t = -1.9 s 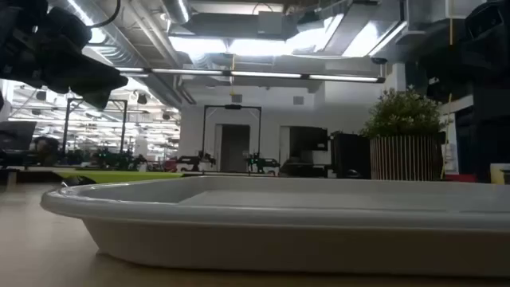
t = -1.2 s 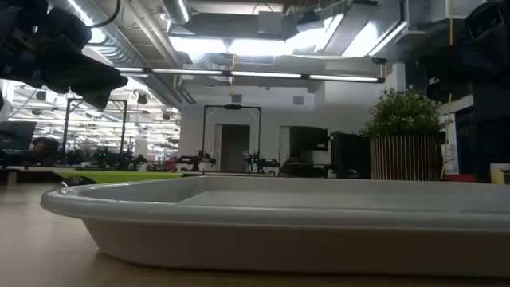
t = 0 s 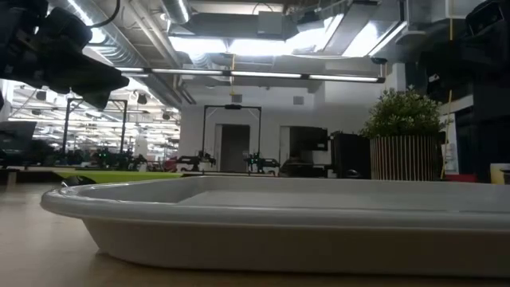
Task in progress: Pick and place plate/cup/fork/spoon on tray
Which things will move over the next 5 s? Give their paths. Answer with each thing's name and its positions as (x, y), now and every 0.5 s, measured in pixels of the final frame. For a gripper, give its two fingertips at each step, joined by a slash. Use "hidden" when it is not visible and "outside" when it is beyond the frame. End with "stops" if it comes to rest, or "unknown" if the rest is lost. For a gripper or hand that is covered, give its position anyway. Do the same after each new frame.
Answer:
green plastic plate: (119, 178) (119, 178) (119, 178) (119, 178) (119, 178) (119, 178) (119, 178) (119, 178) (119, 178) (120, 177) (205, 125)
robot's left gripper: (128, 82)/(122, 77) (135, 6)/outside (162, 89)/(160, 89) (167, 124)/(166, 126) (125, 167)/(123, 173) (129, 166)/(128, 172) (125, 171)/(124, 177) (122, 175)/(121, 180) (115, 179)/(115, 185) (115, 179)/(115, 180) (189, 111)/(189, 111)
robot's right gripper: (434, 47)/(423, 54) (430, 36)/(420, 42) (429, 44)/(419, 51) (429, 49)/(419, 56) (429, 54)/(419, 61) stops

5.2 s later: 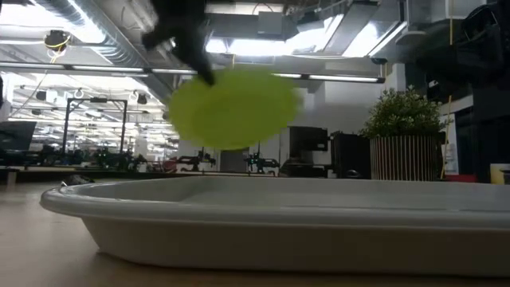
green plastic plate: (233, 108) (313, 119) (386, 136) (416, 173) (414, 194) stops
robot's left gripper: (217, 82)/(217, 82) (280, 105)/(280, 105) (311, 102)/(307, 105) (312, 101)/(308, 104) (303, 113)/(299, 116) (333, 103)/(330, 105) (366, 89)/(365, 91) (362, 95)/(364, 94) (367, 116)/(370, 114) (357, 151)/(360, 149) (334, 178)/(336, 176)
robot's right gripper: (429, 54)/(419, 61) (429, 54)/(419, 61) (432, 54)/(421, 61) (435, 53)/(423, 61) (435, 53)/(423, 61) (435, 47)/(423, 55) (435, 53)/(424, 61) (440, 52)/(427, 60) stops

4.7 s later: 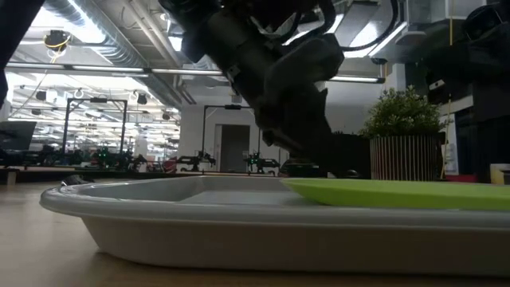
green plastic plate: (414, 194) (414, 194) (402, 194) (396, 194) stops
robot's left gripper: (342, 170)/(344, 169) (317, 190)/(320, 187) (303, 181)/(305, 177) (284, 121)/(284, 117) (125, 80)/(124, 77) (17, 38)/(11, 32) (28, 43)/(22, 38) outside outside outside outside

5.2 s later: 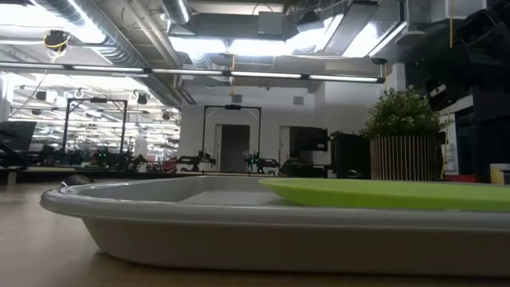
white paper cup: hidden hidden hidden hidden (158, 8) (171, 46) (203, 109) (228, 132) (234, 144) (237, 148) (238, 149)
robot's left gripper: outside outside outside outside outside (175, 66)/(175, 66) (212, 125)/(212, 125) (233, 141)/(233, 141) (237, 155)/(237, 155) stops
robot's right gripper: (440, 55)/(428, 64) (440, 55)/(428, 64) (440, 55)/(428, 64) (440, 55)/(428, 64) (440, 54)/(428, 64) (454, 43)/(440, 56) stops

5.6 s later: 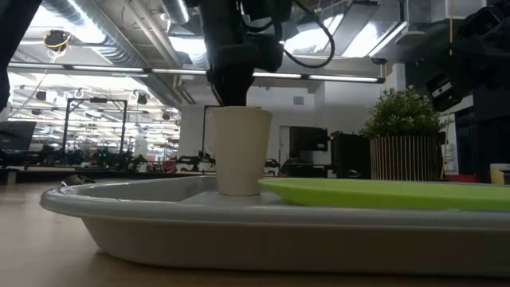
robot's left gripper: (242, 132)/(242, 132) (227, 76)/(228, 74) (190, 57)/(189, 55) (190, 83)/(197, 83) (47, 108)/(60, 112) (84, 167)/(96, 167) outside/(12, 162) (25, 97)/(41, 100) (47, 84)/(55, 86) (9, 122)/(16, 125) outside

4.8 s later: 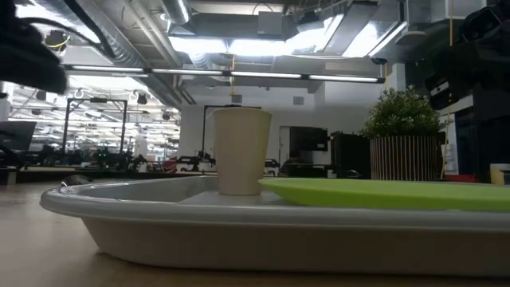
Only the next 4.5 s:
white paper cup: (241, 150) (241, 150) (241, 150) (241, 150) (241, 150) (241, 150) (241, 150) (247, 151) (253, 152) (259, 152)
peach plastic fork: hidden hidden hidden hidden (33, 193) (33, 193) (51, 193) hidden (86, 187) hidden
dark metal spoon: (78, 183) (78, 183) (78, 183) (88, 182) (100, 182) (100, 182) (100, 182) (104, 182) hidden hidden
robot's left gripper: outside outside outside (48, 192)/(48, 192) (48, 168)/(48, 169) (11, 177)/(11, 177) outside (72, 200)/(72, 200) (96, 193)/(96, 193) (122, 187)/(122, 187)

